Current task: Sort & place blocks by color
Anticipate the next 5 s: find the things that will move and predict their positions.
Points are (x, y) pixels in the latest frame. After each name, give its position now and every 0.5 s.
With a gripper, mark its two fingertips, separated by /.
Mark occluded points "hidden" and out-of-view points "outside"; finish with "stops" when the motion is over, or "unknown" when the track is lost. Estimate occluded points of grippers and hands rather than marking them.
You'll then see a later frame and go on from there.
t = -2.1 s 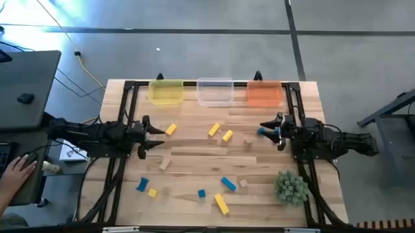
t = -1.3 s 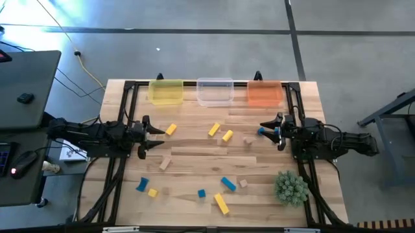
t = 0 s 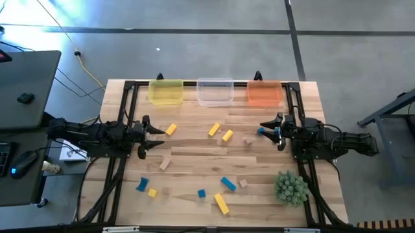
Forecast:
robot's right gripper: (260, 131)/(260, 125) (260, 131)/(260, 125) (260, 131)/(260, 125) (260, 131)/(260, 125) (260, 131)/(260, 125) (260, 131)/(260, 124) (264, 120)/(265, 114) (270, 117)/(275, 112) (264, 128)/(270, 124) (260, 135)/(268, 129) (259, 133)/(268, 128)

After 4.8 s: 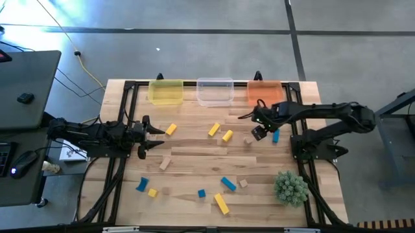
robot's left gripper: (165, 134)/(165, 142) (165, 134)/(165, 142) (165, 133)/(165, 142) (165, 133)/(165, 142) (165, 133)/(165, 141) (164, 126)/(165, 132) (160, 115)/(162, 120) (160, 115)/(162, 119) (159, 114)/(162, 119) (159, 114)/(162, 118) (150, 106)/(154, 111)
robot's right gripper: (260, 132)/(269, 127) (258, 134)/(267, 128) (256, 134)/(264, 129) (257, 135)/(261, 133) (250, 119)/(254, 117) (252, 86)/(256, 84) (260, 74)/(264, 73) (260, 90)/(264, 88) (261, 95)/(265, 94) (260, 95)/(266, 93) (261, 91)/(268, 89)

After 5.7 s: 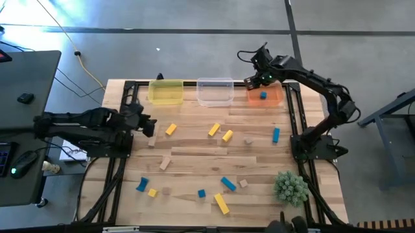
long plain wooden block: (154, 135) (154, 135) (154, 135) (154, 135) (154, 135) (154, 135) (160, 124) (164, 105) (165, 84) (166, 85) (166, 92)
robot's left gripper: (151, 117)/(157, 121) (153, 124)/(159, 127) (151, 127)/(159, 129) (150, 130)/(157, 132) (148, 134)/(156, 135) (151, 135)/(154, 136) (161, 123)/(165, 124) (169, 93)/(172, 95) (166, 73)/(169, 76) (168, 82)/(170, 86) (168, 87)/(170, 90)
robot's right gripper: (253, 84)/(260, 82) (248, 87)/(255, 85) (248, 88)/(255, 84) (248, 88)/(255, 84) (249, 88)/(255, 84) (248, 89)/(254, 84) (243, 95)/(248, 90) (240, 99)/(245, 96) (235, 110)/(240, 107) (232, 117)/(239, 114) (232, 118)/(239, 115)

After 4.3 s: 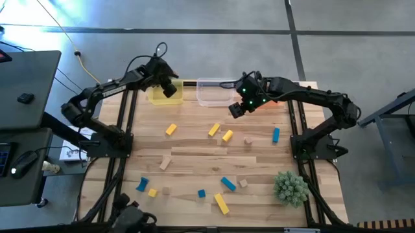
long plain wooden block: (166, 80) (165, 91) (166, 93) stops
robot's left gripper: (167, 77)/(170, 81) (168, 87)/(170, 90) (167, 87)/(170, 92) (166, 82)/(170, 89) (172, 86)/(176, 92) (169, 101)/(173, 108) (172, 112)/(176, 119) stops
robot's right gripper: (233, 113)/(239, 110) (232, 117)/(239, 114) (231, 122)/(237, 119) (217, 132)/(223, 128) (209, 148)/(212, 143) (211, 163)/(215, 157) (213, 182)/(218, 177) (216, 201)/(222, 196) (216, 199)/(223, 195) (217, 200)/(224, 196) (215, 205)/(221, 199)

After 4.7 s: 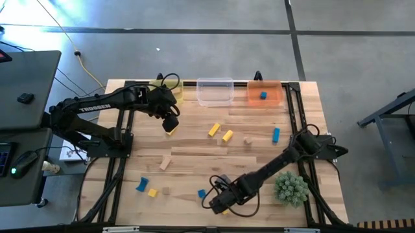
robot's left gripper: (172, 111)/(176, 118) (172, 111)/(176, 118) (172, 111)/(176, 118) (172, 111)/(176, 118) (171, 110)/(176, 117) (171, 111)/(176, 117) (171, 111)/(176, 117) (172, 111)/(176, 118) (170, 105)/(175, 112) (168, 100)/(173, 107) (168, 98)/(173, 105)
robot's right gripper: (218, 202)/(225, 197) (214, 206)/(220, 200) (217, 205)/(223, 199) (218, 205)/(224, 199) (225, 198)/(230, 194) (228, 194)/(233, 190) (228, 196)/(231, 193) (218, 182)/(221, 178) (210, 147)/(212, 143) (212, 110)/(214, 106) (209, 83)/(211, 79)

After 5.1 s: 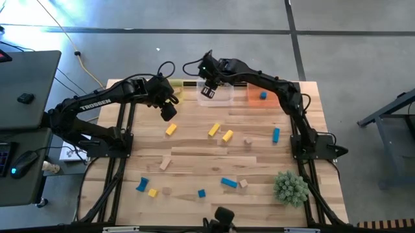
robot's left gripper: (168, 99)/(173, 106) (168, 99)/(174, 105) (171, 102)/(177, 107) (174, 112)/(180, 116) (166, 118)/(175, 121) (161, 142)/(169, 145) (150, 161)/(160, 164) (141, 176)/(150, 180) (132, 183)/(142, 187) (134, 186)/(144, 190) (133, 188)/(143, 191)
robot's right gripper: (210, 82)/(212, 78) (216, 92)/(217, 89) (219, 91)/(221, 88) (218, 92)/(220, 87) (215, 86)/(217, 81) (213, 72)/(215, 67) (216, 73)/(218, 68) (216, 89)/(219, 84) (209, 105)/(211, 100) (207, 112)/(209, 106) (207, 115)/(209, 109)

